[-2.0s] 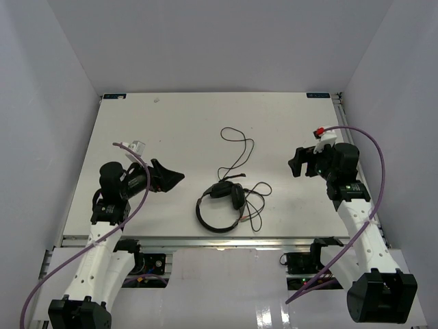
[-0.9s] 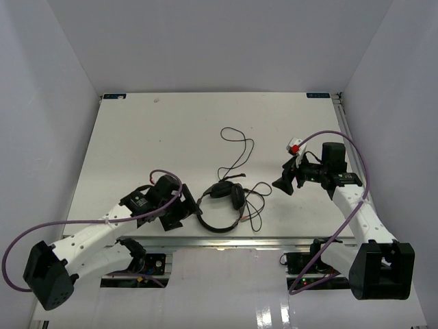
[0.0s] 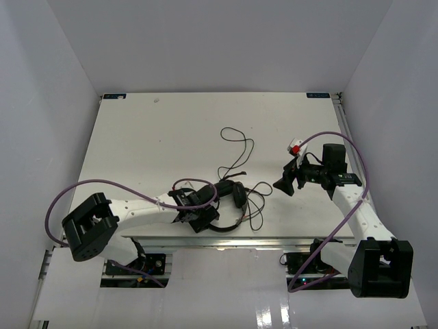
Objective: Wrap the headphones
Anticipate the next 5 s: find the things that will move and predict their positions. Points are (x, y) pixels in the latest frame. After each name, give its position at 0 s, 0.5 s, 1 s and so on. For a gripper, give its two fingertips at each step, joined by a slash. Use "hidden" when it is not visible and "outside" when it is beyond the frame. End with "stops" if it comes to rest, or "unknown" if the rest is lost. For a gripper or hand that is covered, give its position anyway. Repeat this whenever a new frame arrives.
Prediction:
black wired headphones: (224, 203) (236, 203) (230, 185) (218, 147) (222, 119) (219, 103) (215, 91) (210, 85) (199, 81) (187, 84) (205, 115)
robot's left gripper: (206, 227)/(217, 219) (217, 226)/(219, 225) (198, 189)/(200, 189) (187, 146)/(189, 146) (191, 123)/(193, 123) (189, 115)/(191, 114) (192, 109)/(194, 109) (188, 104)/(189, 103) (181, 103)/(182, 102) (167, 107)/(169, 106) (180, 126)/(182, 126)
robot's right gripper: (273, 184)/(283, 168) (273, 185)/(283, 169) (275, 172)/(280, 150) (261, 172)/(268, 153) (243, 157)/(247, 139) (237, 170)/(237, 151) (228, 180)/(227, 163) (226, 172)/(226, 167) (229, 173)/(229, 172) (245, 152)/(245, 152) (268, 110)/(268, 110)

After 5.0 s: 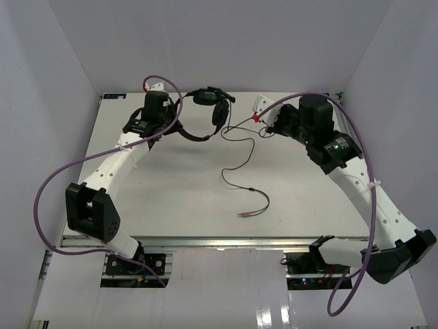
black wired headphones: (203, 112) (227, 151) (232, 175) (237, 184) (240, 183) (243, 181) (241, 176) (245, 146) (240, 139) (243, 137) (243, 142)
robot's left gripper: (179, 125)/(180, 124) (199, 151)/(200, 152) (213, 160)/(214, 161) (219, 171)/(220, 172) (222, 172)/(223, 173) (227, 167)/(228, 168) (223, 166)/(224, 167) (220, 135)/(222, 136) (211, 130)/(213, 131) (211, 129)/(213, 130) (212, 136)/(214, 136)
robot's right gripper: (270, 113)/(270, 113) (262, 101)/(262, 100) (250, 113)/(250, 113) (241, 114)/(241, 114) (234, 120)/(234, 120) (233, 126)/(233, 125) (245, 127)/(245, 126) (228, 145)/(228, 145) (228, 145)/(228, 145) (237, 135)/(237, 135) (245, 127)/(245, 126)

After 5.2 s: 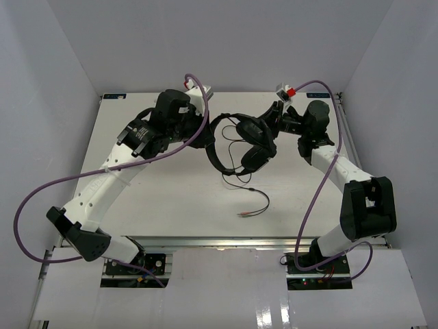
black wired headphones: (243, 143) (242, 139) (242, 126) (241, 107) (239, 101) (232, 92) (211, 87) (218, 125) (227, 159) (231, 175) (235, 181)
robot's left gripper: (212, 138)/(214, 139) (212, 142)/(214, 142) (210, 122)/(212, 123) (203, 105)/(205, 105) (206, 105)/(208, 105) (194, 94)/(196, 94) (175, 90)/(177, 90) (184, 122)/(186, 122) (198, 154)/(200, 154) (209, 165)/(211, 165) (210, 173)/(212, 174)
robot's right gripper: (246, 125)/(246, 125) (249, 121)/(249, 121) (234, 139)/(234, 138) (213, 142)/(213, 137) (202, 153)/(200, 146) (210, 171)/(210, 170) (231, 165)/(231, 164) (248, 136)/(248, 136) (257, 125)/(259, 121) (245, 133)/(248, 127) (270, 146)/(276, 123)

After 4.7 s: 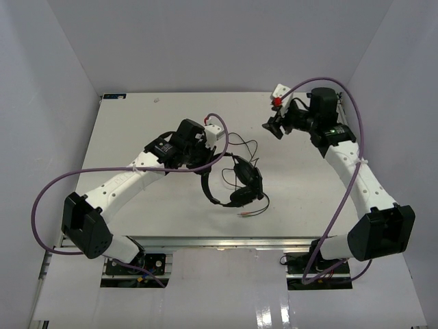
black wired headphones: (234, 180) (236, 182) (238, 180) (237, 179) (240, 180) (242, 161) (238, 138) (242, 127) (245, 156) (248, 170) (248, 151)
robot's left gripper: (209, 169)/(211, 170) (213, 172)/(214, 173) (216, 170)/(217, 171) (214, 167)/(215, 168) (216, 174)/(217, 175) (219, 155)/(221, 156) (209, 137)/(211, 137) (217, 125)/(219, 125) (220, 158)/(221, 158) (229, 162)/(230, 162) (224, 144)/(225, 145)
robot's right gripper: (261, 126)/(270, 110) (265, 172)/(267, 148) (241, 171)/(242, 149) (244, 152)/(244, 151) (237, 114)/(238, 114) (237, 120)/(237, 120) (238, 109)/(239, 109) (237, 108)/(237, 108) (248, 93)/(248, 92) (243, 107)/(243, 106) (246, 140)/(246, 140)

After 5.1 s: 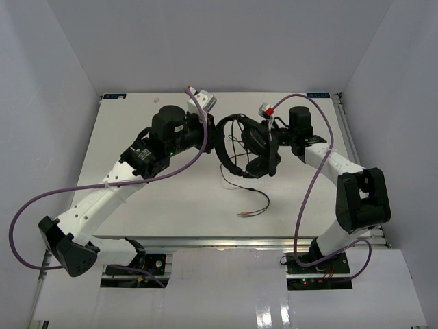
black wired headphones: (248, 146) (253, 121) (256, 88) (232, 69) (209, 74) (197, 76) (195, 76) (210, 119) (222, 155) (229, 159) (239, 163)
robot's left gripper: (223, 134)/(224, 135) (221, 113)/(223, 114) (218, 86)/(220, 86) (194, 73)/(196, 73) (167, 78)/(169, 77) (159, 85)/(161, 85) (157, 84)/(159, 84) (178, 117)/(180, 117) (196, 149)/(197, 150) (205, 152)/(206, 153) (215, 156)/(216, 157)
robot's right gripper: (244, 145)/(244, 145) (233, 155)/(233, 155) (216, 167)/(215, 166) (212, 171)/(211, 170) (220, 175)/(220, 175) (235, 167)/(235, 167) (236, 169)/(236, 169) (240, 132)/(240, 132) (254, 120)/(255, 119) (248, 121)/(248, 120) (238, 130)/(239, 129)

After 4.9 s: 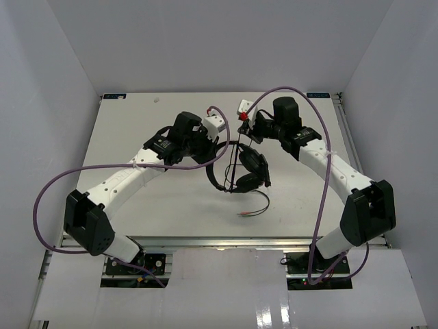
black wired headphones: (238, 167) (247, 138) (220, 77) (190, 82) (214, 138) (228, 165) (235, 173) (236, 170) (238, 128) (209, 81) (196, 94)
robot's left gripper: (215, 157)/(216, 158) (222, 126)/(224, 127) (186, 80)/(188, 80) (161, 96)/(163, 96) (193, 151)/(194, 151) (206, 151)/(207, 152) (216, 160)/(217, 161) (214, 155)/(215, 156) (214, 111)/(215, 113) (181, 79)/(183, 79) (164, 106)/(166, 106)
robot's right gripper: (238, 130)/(238, 129) (229, 149)/(229, 147) (227, 169)/(227, 169) (228, 158)/(228, 157) (253, 122)/(253, 122) (251, 118)/(252, 118) (243, 121)/(243, 120) (236, 136)/(236, 135) (226, 166)/(226, 160) (225, 176)/(224, 176) (239, 162)/(239, 162)

